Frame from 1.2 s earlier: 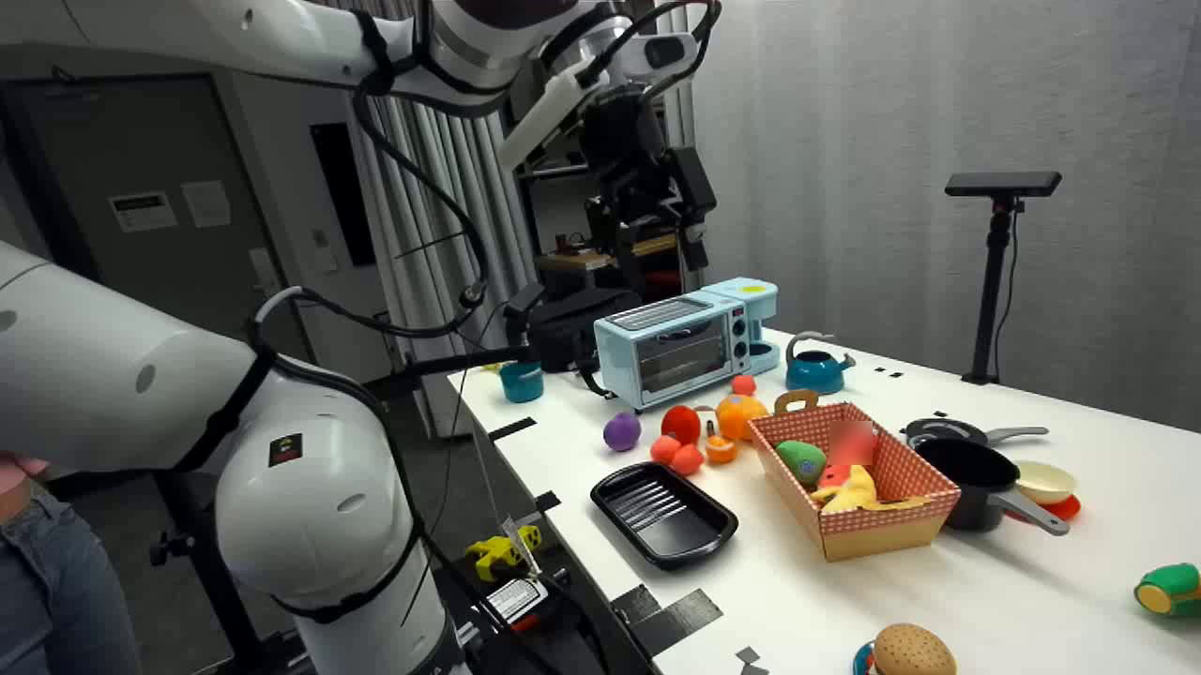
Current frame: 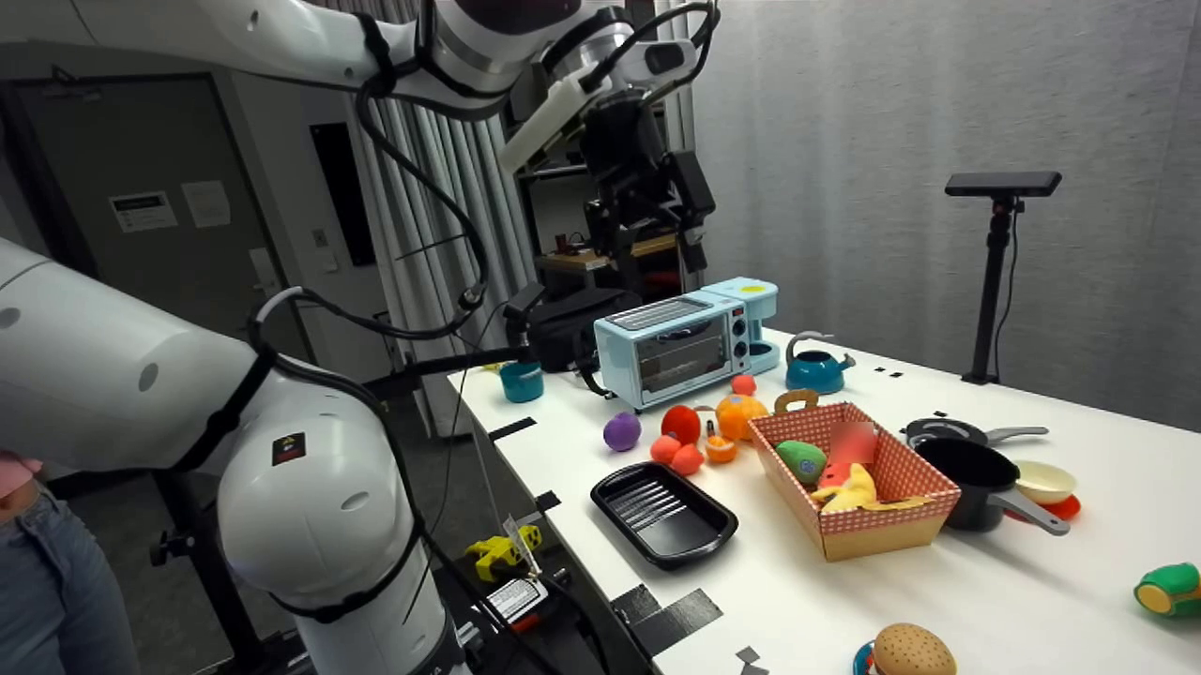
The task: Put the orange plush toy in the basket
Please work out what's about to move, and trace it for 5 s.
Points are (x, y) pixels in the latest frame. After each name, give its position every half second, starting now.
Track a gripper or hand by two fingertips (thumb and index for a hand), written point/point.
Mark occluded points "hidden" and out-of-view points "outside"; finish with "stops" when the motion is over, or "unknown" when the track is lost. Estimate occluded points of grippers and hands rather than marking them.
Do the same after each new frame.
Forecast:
operator's hand: outside outside (68, 386)/(90, 399) (84, 386)/(107, 401) (119, 390)/(143, 407) (165, 406)/(195, 422) (182, 432)/(211, 442) (199, 457)/(227, 461) (206, 476)/(236, 478) (210, 489)/(242, 493) (214, 495)/(248, 501)
gripper: (699, 268)/(641, 287) (703, 278)/(646, 293) (706, 311)/(652, 317) (707, 311)/(653, 317) (704, 321)/(650, 328) (701, 345)/(651, 348) (704, 382)/(656, 381) (702, 410)/(655, 406) (701, 435)/(656, 427) (701, 450)/(657, 442) (711, 460)/(667, 453)

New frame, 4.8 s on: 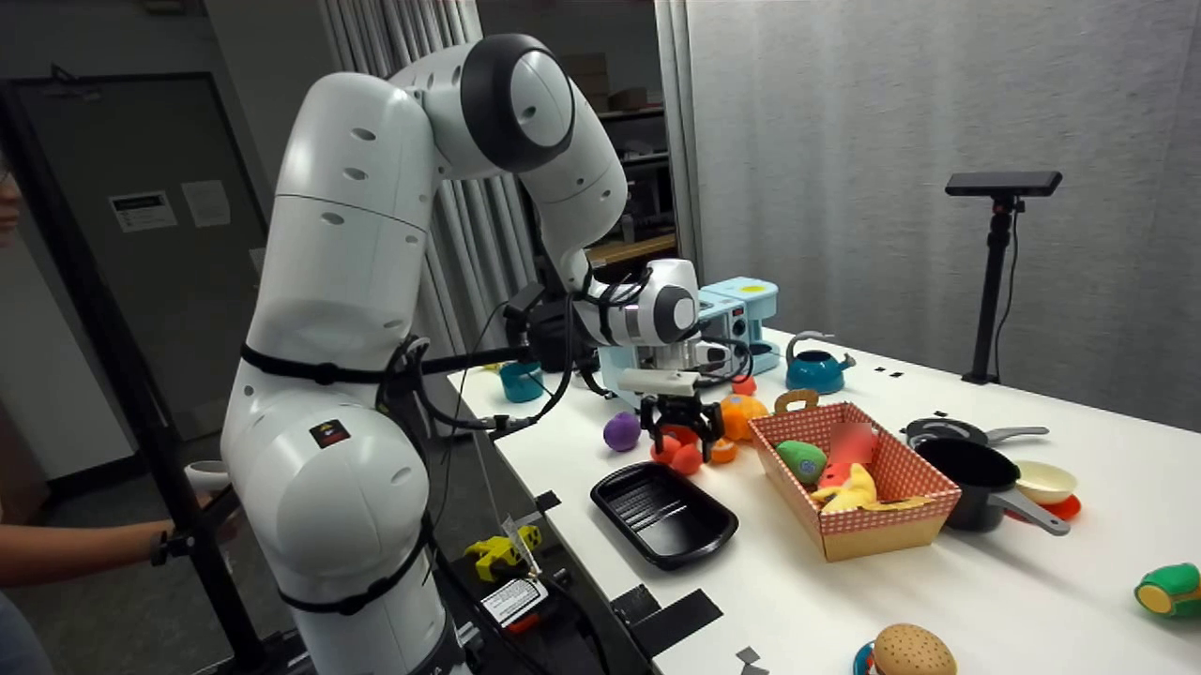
orange-red round plush toy: (687, 459) (687, 459) (692, 461) (691, 435) (755, 358) (800, 320) (810, 352) (830, 454) stops
operator's hand: (214, 497)/(248, 502) (214, 493)/(248, 499) (175, 467)/(213, 469) (106, 411)/(133, 418) (177, 372)/(203, 383) (203, 388)/(231, 395) (200, 382)/(228, 390) (184, 367)/(213, 375) (136, 365)/(180, 355) (95, 365)/(151, 341) (82, 369)/(137, 346)
gripper: (705, 458)/(662, 451) (713, 461)/(675, 455) (703, 464)/(689, 461) (700, 437)/(693, 436) (763, 357)/(755, 357) (812, 316)/(805, 318) (824, 314)/(799, 319) (832, 306)/(787, 316) (830, 305)/(785, 313) (783, 297)/(742, 301) (736, 300)/(698, 299)

